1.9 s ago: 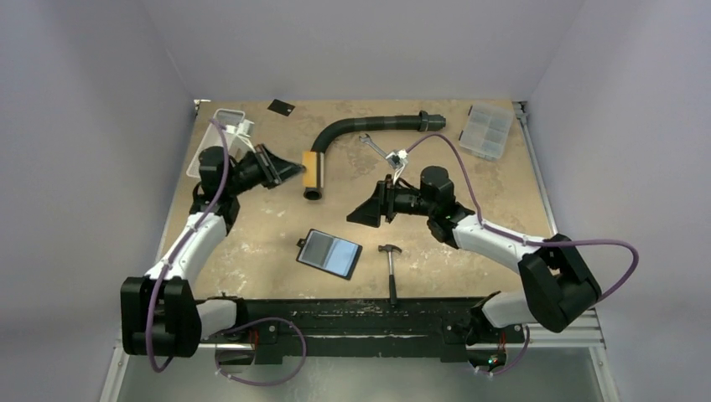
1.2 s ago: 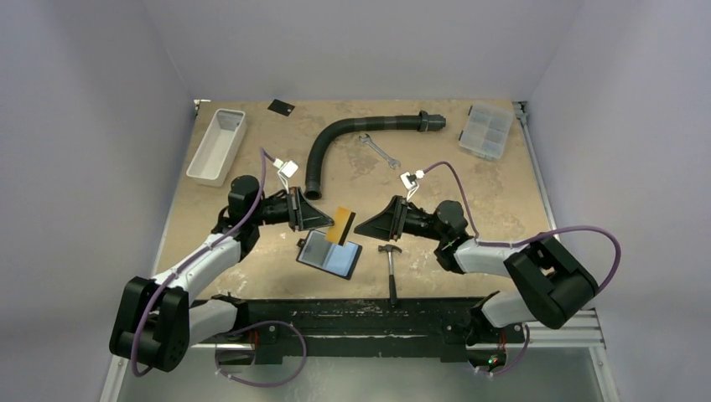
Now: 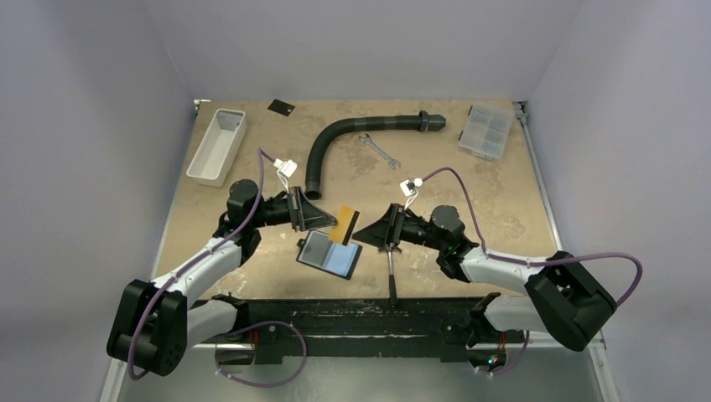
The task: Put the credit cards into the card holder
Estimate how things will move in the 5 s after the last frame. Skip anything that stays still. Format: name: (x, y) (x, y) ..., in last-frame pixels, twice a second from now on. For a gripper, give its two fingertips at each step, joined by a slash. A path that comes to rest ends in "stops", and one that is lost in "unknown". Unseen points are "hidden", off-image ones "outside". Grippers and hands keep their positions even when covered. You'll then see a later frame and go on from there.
orange credit card: (344, 225) (348, 224) (339, 238) (334, 257) (332, 262) (329, 256) (328, 251) (328, 248) stops
robot's left gripper: (336, 220)/(336, 220) (339, 221)/(340, 221) (316, 227)/(322, 226) (313, 236)/(315, 236) (312, 235)/(314, 235) (311, 236)/(313, 236) (311, 236)/(312, 235) (310, 236)/(312, 236) (298, 226)/(309, 224) (299, 241)/(301, 240) (300, 241)/(301, 241)
robot's right gripper: (353, 234)/(358, 233) (352, 229)/(352, 229) (343, 242)/(343, 242) (338, 259)/(338, 259) (336, 263)/(336, 263) (332, 258)/(332, 258) (334, 251)/(335, 251) (333, 249)/(333, 249) (332, 245)/(335, 248) (332, 244)/(335, 245) (324, 245)/(326, 245)

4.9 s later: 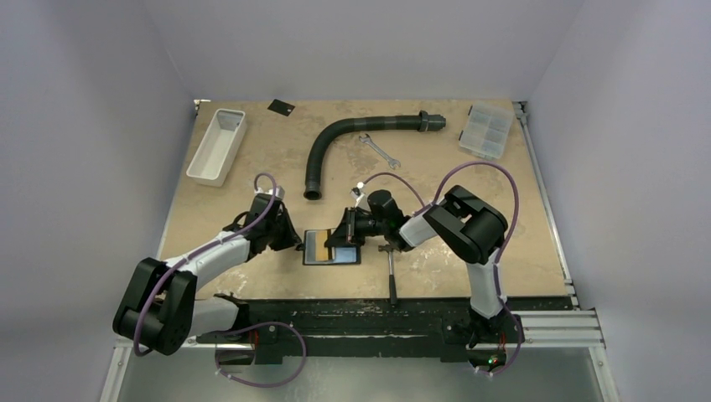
robot's left gripper: (300, 241)/(301, 241) (301, 243)/(303, 242) (302, 244)/(304, 243) (303, 244)/(304, 244) (302, 248)/(304, 247) (288, 252)/(311, 243) (291, 254)/(314, 251) (295, 255)/(299, 254) stops
robot's right gripper: (325, 245)/(326, 245) (329, 248)/(335, 249) (334, 248)/(342, 248) (323, 249)/(331, 249) (322, 252)/(331, 254) (335, 249)/(347, 245) (354, 248)/(368, 246) (350, 243)/(365, 241) (329, 257)/(344, 254) (323, 267)/(336, 265) (312, 267)/(323, 265)

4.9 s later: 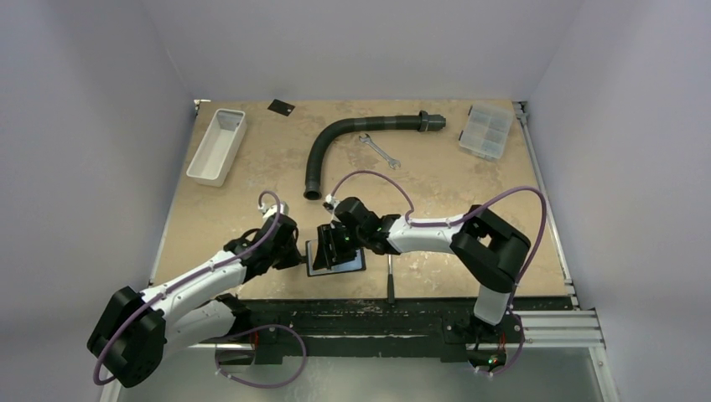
black folding card holder: (336, 255) (336, 256) (336, 256) (335, 255) (331, 253) (323, 251) (317, 251) (322, 252) (324, 253) stops
robot's left gripper: (298, 258)/(301, 257) (298, 260)/(301, 259) (299, 259)/(301, 259) (299, 259)/(301, 259) (299, 260)/(301, 259) (299, 262)/(302, 261) (300, 262)/(303, 261) (302, 261)/(304, 260) (313, 256)/(315, 255) (316, 250)/(321, 248) (317, 250)/(322, 248)
robot's right gripper: (314, 267)/(326, 265) (317, 268)/(332, 264) (321, 269)/(335, 264) (337, 260)/(356, 255) (346, 262)/(365, 260) (330, 258)/(345, 259) (310, 252)/(319, 253) (310, 264)/(321, 263) (319, 260)/(324, 257) stops

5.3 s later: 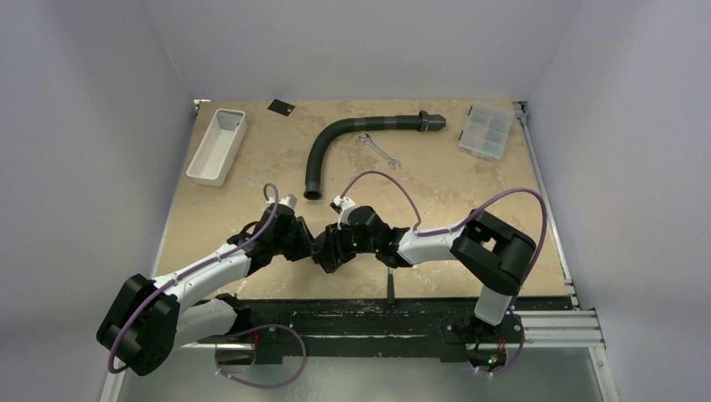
robot's left gripper: (317, 251)/(322, 249) (315, 250)/(322, 246) (312, 236)/(317, 234) (313, 245)/(314, 244) stops

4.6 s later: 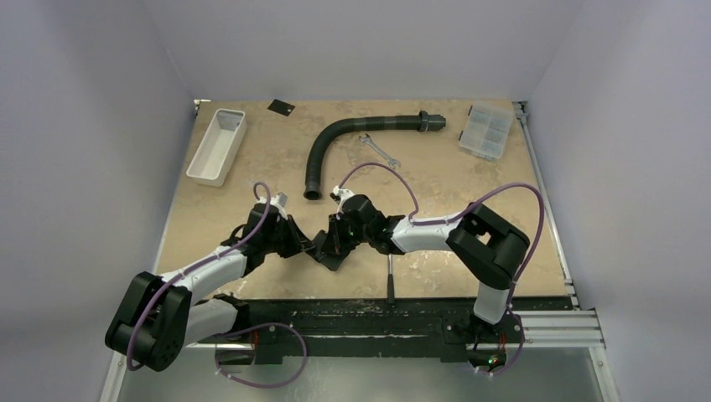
robot's left gripper: (311, 245)/(312, 245) (311, 245)/(312, 245) (311, 246)/(312, 245) (311, 246)/(312, 245) (311, 245)/(312, 245) (311, 245)/(312, 244) (311, 245)/(312, 244) (311, 244)/(312, 244) (316, 235)/(320, 233) (325, 231)/(326, 231) (324, 231)/(325, 230)

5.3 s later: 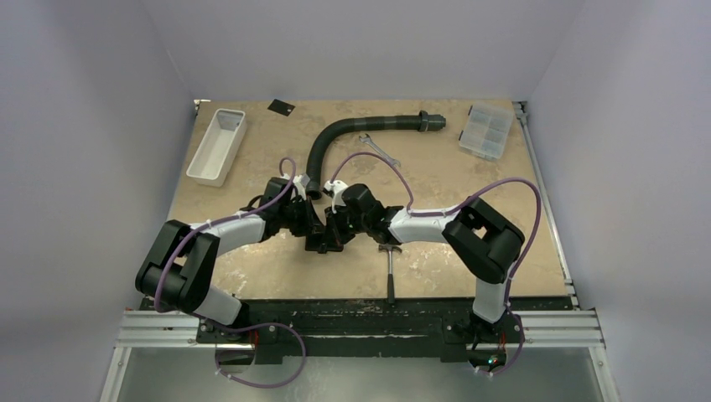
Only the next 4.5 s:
robot's left gripper: (324, 230)/(325, 230) (324, 230)/(325, 229) (324, 229)/(325, 229) (324, 229)/(325, 229) (324, 229)/(325, 228) (324, 229)/(325, 229) (322, 227)/(324, 227) (323, 228)/(324, 228) (313, 214)/(314, 214) (308, 215)/(309, 214)

